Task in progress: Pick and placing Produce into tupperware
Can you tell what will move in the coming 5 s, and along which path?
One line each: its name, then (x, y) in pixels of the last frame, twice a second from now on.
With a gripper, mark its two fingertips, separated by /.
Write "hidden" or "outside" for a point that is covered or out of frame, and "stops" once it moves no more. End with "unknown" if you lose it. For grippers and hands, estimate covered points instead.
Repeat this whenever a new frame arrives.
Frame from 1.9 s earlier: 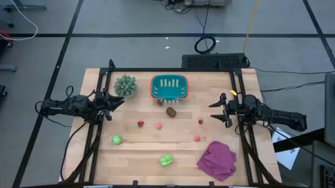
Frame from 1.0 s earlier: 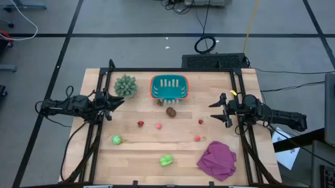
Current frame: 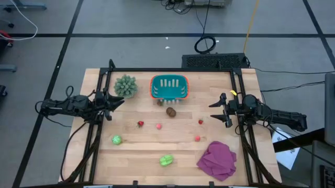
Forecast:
robot's left gripper: (125, 99)/(125, 101) (125, 99)/(125, 101) (124, 98)/(125, 100) (126, 100)/(126, 103) (137, 115)/(137, 118) (147, 120)/(148, 123) (156, 119)/(158, 121) (163, 114)/(165, 116) (166, 117)/(168, 120) (168, 121)/(169, 124) (169, 116)/(171, 122)
robot's right gripper: (210, 117)/(208, 108) (212, 113)/(210, 105) (220, 110)/(216, 102) (223, 109)/(219, 101) (228, 108)/(224, 99) (222, 105)/(218, 97) (219, 104)/(215, 96) (220, 109)/(215, 100) stops

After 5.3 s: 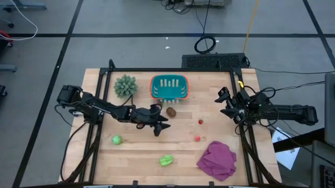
robot's left gripper: (168, 120)/(170, 126) (163, 119)/(166, 125) (159, 111)/(163, 115) (158, 109)/(163, 113) (157, 106)/(163, 108) (157, 105)/(163, 108) (159, 104)/(165, 107) (158, 105)/(164, 108) (157, 104)/(163, 107) (158, 104)/(164, 106) (161, 105)/(167, 108)

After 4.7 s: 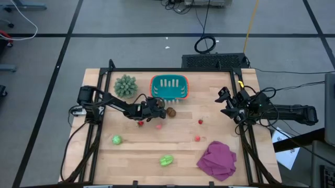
red strawberry: (160, 102) (163, 103) (163, 104) (163, 104) (163, 105) hidden hidden hidden hidden (163, 110) hidden
robot's left gripper: (159, 105)/(165, 107) (161, 106)/(167, 108) (162, 106)/(167, 108) (164, 107)/(166, 108) (165, 109)/(165, 109) (165, 111)/(165, 111) (164, 115)/(164, 115) (164, 117)/(164, 117) (164, 117)/(164, 117) (166, 102)/(166, 102) (163, 80)/(163, 80)

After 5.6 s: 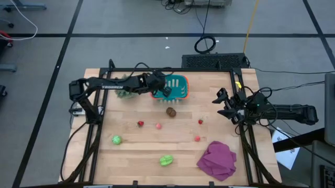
robot's left gripper: (166, 83)/(166, 83) (166, 85)/(166, 85) (166, 86)/(166, 86) (166, 87)/(166, 87) (167, 87)/(167, 87) (166, 85)/(169, 87) (167, 78)/(171, 81) (166, 104)/(168, 108) (173, 119)/(174, 124) (175, 117)/(177, 123) (175, 116)/(176, 122)

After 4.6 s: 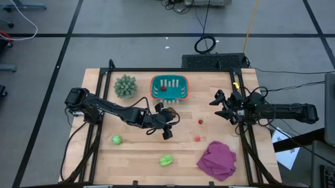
robot's left gripper: (176, 117)/(177, 122) (173, 116)/(174, 121) (171, 112)/(171, 123) (170, 114)/(168, 126) (170, 112)/(167, 124) (174, 110)/(170, 122) (174, 109)/(170, 121) (174, 110)/(170, 121) (171, 110)/(168, 121) (170, 111)/(166, 121) (169, 112)/(166, 123)

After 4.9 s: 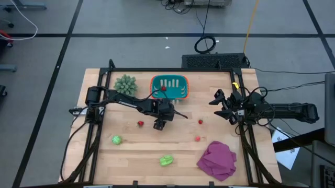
robot's left gripper: (169, 112)/(166, 122) (169, 113)/(166, 122) (170, 110)/(168, 119) (171, 109)/(170, 118) (173, 107)/(173, 117) (175, 109)/(178, 118) (174, 109)/(177, 118) (174, 109)/(177, 118) (174, 111)/(177, 120) (175, 112)/(178, 120) (176, 114)/(178, 121)

